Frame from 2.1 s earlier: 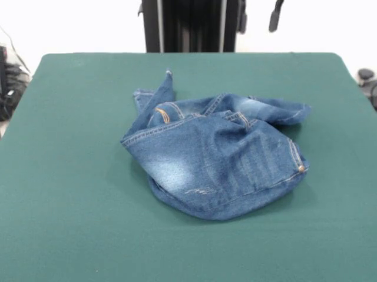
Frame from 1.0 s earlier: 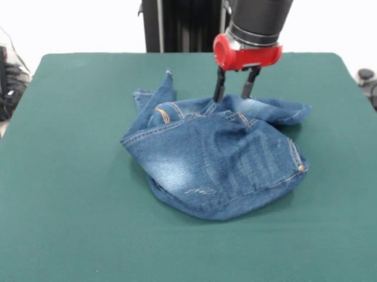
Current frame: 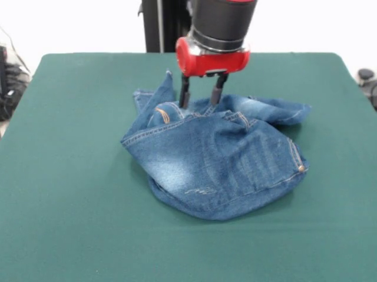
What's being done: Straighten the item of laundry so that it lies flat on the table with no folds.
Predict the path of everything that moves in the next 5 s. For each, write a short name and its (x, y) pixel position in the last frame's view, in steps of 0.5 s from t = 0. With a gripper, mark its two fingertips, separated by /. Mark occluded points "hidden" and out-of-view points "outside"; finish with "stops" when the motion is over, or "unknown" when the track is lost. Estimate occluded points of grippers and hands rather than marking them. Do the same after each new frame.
robot gripper: (183, 108)/(214, 105) (156, 114)/(189, 109) (146, 124)/(181, 118) (153, 139)/(185, 131) (139, 145)/(172, 137) (129, 143)/(162, 136) (121, 134)/(155, 127) (112, 118)/(146, 111) (108, 115)/(142, 109) (115, 122)/(150, 115) (121, 133)/(156, 125)

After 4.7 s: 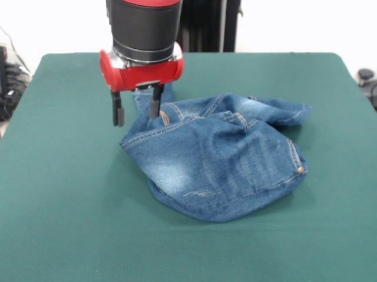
robot gripper: (118, 126)/(154, 118) (123, 137)/(157, 129) (115, 141)/(147, 131) (109, 142)/(139, 130) (108, 138)/(137, 125) (97, 140)/(127, 126) (105, 146)/(134, 132) (118, 151)/(147, 136) (131, 150)/(150, 138) (136, 147)/(149, 139) (134, 145)/(143, 140)

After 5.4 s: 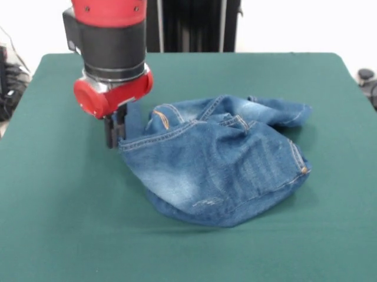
blue denim jeans: (211, 157) (201, 172) (225, 174) (245, 177) (262, 178) (269, 182) (252, 196) (246, 200) (246, 202) (244, 205) (233, 212)
robot gripper: (112, 147)/(121, 141) (138, 154)/(142, 145) (239, 144)/(235, 137) (300, 133)/(292, 126) (321, 123)/(311, 116) (297, 132)/(288, 126) (206, 182)/(204, 173) (187, 217)/(182, 208) (195, 228)/(181, 223) (194, 239)/(166, 233) (149, 240)/(108, 227)

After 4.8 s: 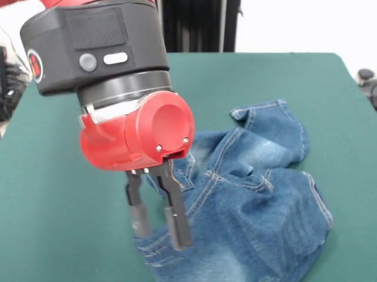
blue denim jeans: (242, 208) (221, 219) stops
robot gripper: (183, 248)/(143, 237) (97, 228)/(55, 213) (17, 191)/(9, 173) (21, 154)/(6, 131) (64, 119)/(48, 96) (122, 90)/(109, 68) (159, 81)/(148, 60) (184, 83)/(176, 64) (222, 85)/(215, 68) (252, 98)/(244, 82) (260, 113)/(252, 97)

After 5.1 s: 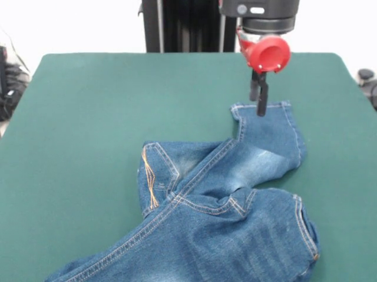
blue denim jeans: (221, 219) (221, 219) (221, 219) (221, 219) (221, 219) (220, 219) (216, 218) (211, 218) (198, 213) (186, 209) (182, 210)
robot gripper: (260, 116)/(253, 100) (268, 127)/(259, 112) (269, 135)/(261, 119) (259, 136)/(255, 120) (251, 138)/(250, 123) (249, 138)/(249, 127) (243, 127)/(243, 123) (231, 112)/(231, 109) (181, 82)/(183, 79) (115, 59)/(118, 56) (95, 69)/(99, 66)

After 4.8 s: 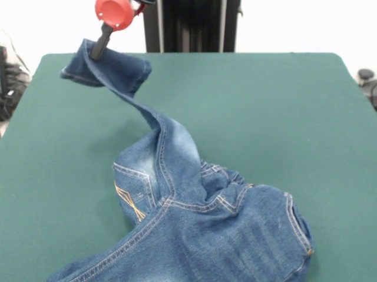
blue denim jeans: (182, 208) (182, 213) (184, 219) (189, 223) (194, 223) (190, 220) (181, 219) (168, 223) (159, 233) stops
robot gripper: (94, 58)/(98, 56) (96, 86)/(101, 82) (103, 117)/(108, 111) (130, 132)/(133, 126) (152, 131)/(153, 125) (135, 124)/(136, 118) (88, 121)/(90, 115) (25, 145)/(29, 138) outside outside outside

